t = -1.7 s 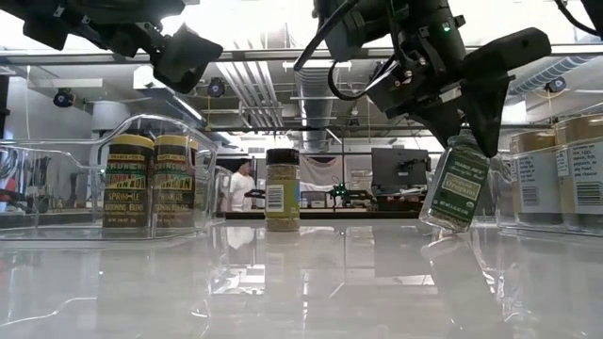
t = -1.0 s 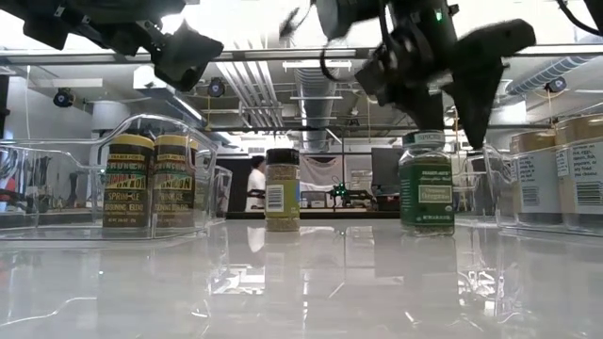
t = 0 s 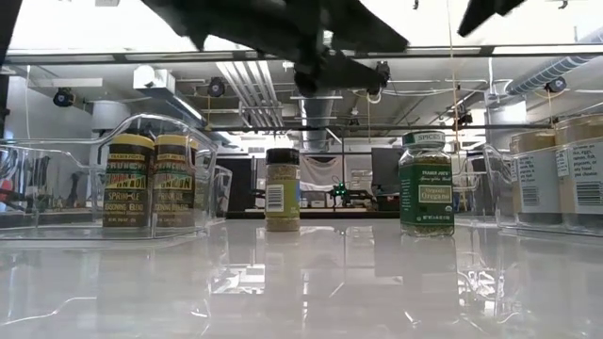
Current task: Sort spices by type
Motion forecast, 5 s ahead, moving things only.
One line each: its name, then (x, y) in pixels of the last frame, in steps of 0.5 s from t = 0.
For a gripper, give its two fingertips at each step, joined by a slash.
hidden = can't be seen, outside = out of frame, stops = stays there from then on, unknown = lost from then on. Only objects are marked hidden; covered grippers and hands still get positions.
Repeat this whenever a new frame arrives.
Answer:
green-labelled glass oregano jar: (426, 184) (424, 184) (422, 184) (421, 184) (401, 104) (256, 91) (208, 121) (199, 157) (201, 164) (204, 171) (207, 176)
robot's left gripper: (385, 76)/(403, 47) (419, 125)/(452, 107) (414, 146)/(442, 134) (415, 149)/(435, 140) (410, 83)/(423, 70) (251, 62)/(252, 52) (197, 93)/(198, 91) (200, 127)/(206, 129) (211, 154)/(212, 154) (208, 177)/(207, 177) (215, 165)/(215, 163)
robot's right gripper: (497, 14)/(463, 34) (534, 65)/(493, 74) (532, 66)/(493, 75) (531, 66)/(492, 74) (529, 66)/(493, 74) (526, 67)/(494, 75) (482, 53)/(463, 63) (441, 57)/(433, 65) (441, 59)/(431, 65) stops

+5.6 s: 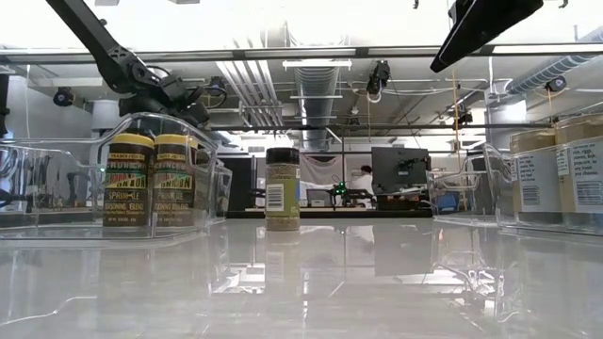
robot's left gripper: (215, 165)/(215, 163) (212, 173)/(214, 170) (213, 173)/(216, 170) (209, 167)/(213, 163) (209, 163)/(216, 160) (207, 168)/(215, 166) (210, 167)/(216, 166) (206, 165)/(209, 165) (204, 161)/(204, 163) stops

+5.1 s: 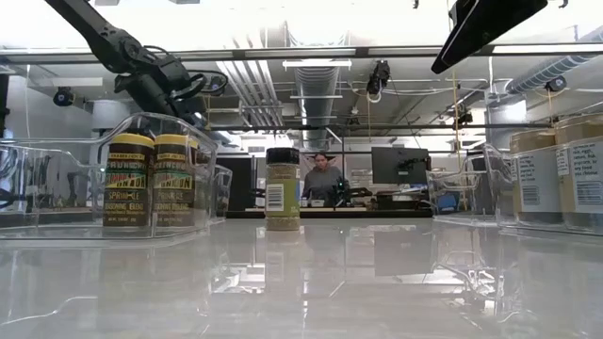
robot's left gripper: (201, 159)/(203, 160) (211, 149)/(213, 147) (210, 157)/(213, 156) (193, 164)/(197, 165) (183, 162)/(187, 164) (168, 161)/(173, 165) (177, 165)/(183, 166) (170, 163)/(176, 166) (170, 163)/(176, 166) (162, 163)/(168, 166) (168, 162)/(174, 164)

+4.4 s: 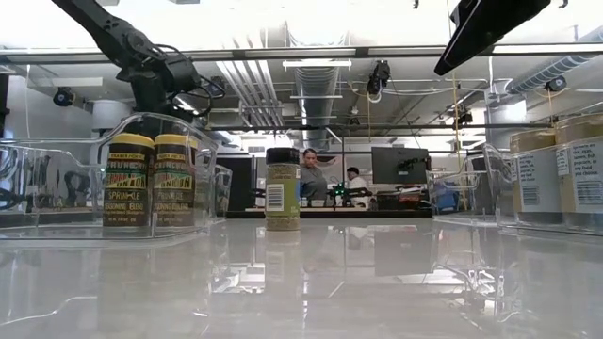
black-capped spice bottle with lime label: (283, 189) (283, 189) (283, 189) (283, 189) (283, 189) (283, 189) (283, 189) (283, 189) (285, 190) (289, 190) (303, 188)
robot's left gripper: (163, 163)/(169, 166) (169, 161)/(175, 163) (168, 173)/(174, 175) (163, 170)/(169, 172) (212, 100)/(214, 95) (220, 59)/(215, 43) (186, 67)/(172, 52) (187, 96)/(176, 90) (178, 111)/(168, 103) (187, 108)/(177, 101) (193, 120)/(183, 115)
robot's right gripper: (448, 64)/(439, 73) (449, 66)/(439, 75) (448, 67)/(439, 75) (448, 66)/(439, 75) (420, 55)/(416, 66) (355, 30)/(359, 49) (267, 92)/(281, 100) (275, 128)/(276, 127) (262, 143)/(263, 144) (291, 151)/(285, 154) (311, 143)/(309, 151)

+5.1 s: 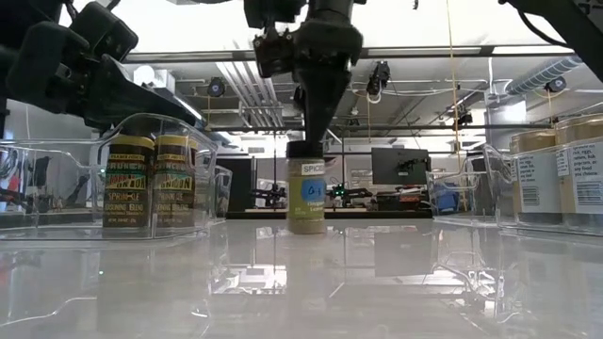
black-capped spice bottle with lime label: (305, 187) (295, 202) (285, 217) (279, 217) (292, 217) (301, 214) (308, 188) (300, 90) (294, 15) (295, 5) (290, 8)
robot's left gripper: (193, 121)/(183, 115) (193, 119)/(183, 113) (193, 118)/(184, 112) (194, 113)/(185, 106) (193, 116)/(184, 109) (193, 116)/(184, 109) (193, 116)/(184, 109) (192, 80)/(177, 71) (244, 39)/(230, 19) (302, 3)/outside outside
robot's right gripper: (315, 140)/(313, 149) (319, 135)/(313, 141) (296, 145)/(274, 147) (291, 179)/(264, 170) (288, 241)/(255, 224) (297, 237)/(265, 222) (290, 225)/(267, 214) (279, 59)/(276, 68) outside outside outside

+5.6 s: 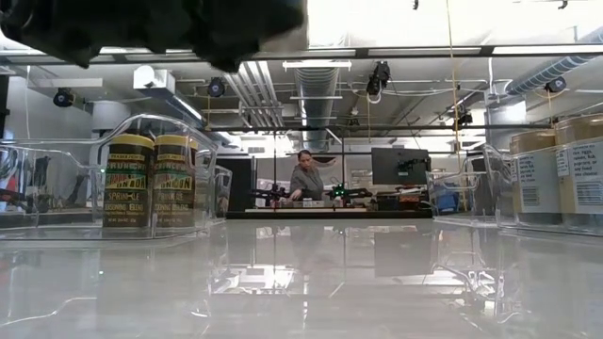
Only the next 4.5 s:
black-capped spice bottle with lime label: (285, 13) (284, 58) (284, 62) (335, 63) (425, 99) (453, 141) (459, 169) (456, 189) stops
robot's left gripper: (301, 24)/(300, 15) (291, 97)/(296, 93) (290, 100)/(296, 97) (274, 72)/(279, 62) (222, 42)/(212, 23) (213, 49)/(202, 37) (188, 53)/(173, 45) (177, 67)/(155, 61) stops
robot's right gripper: outside (272, 12)/(274, 37) (275, 31)/(277, 43) (327, 27)/(327, 39) (425, 79)/(433, 78) (444, 123)/(452, 119) (447, 149)/(462, 147) (447, 174)/(464, 173) stops

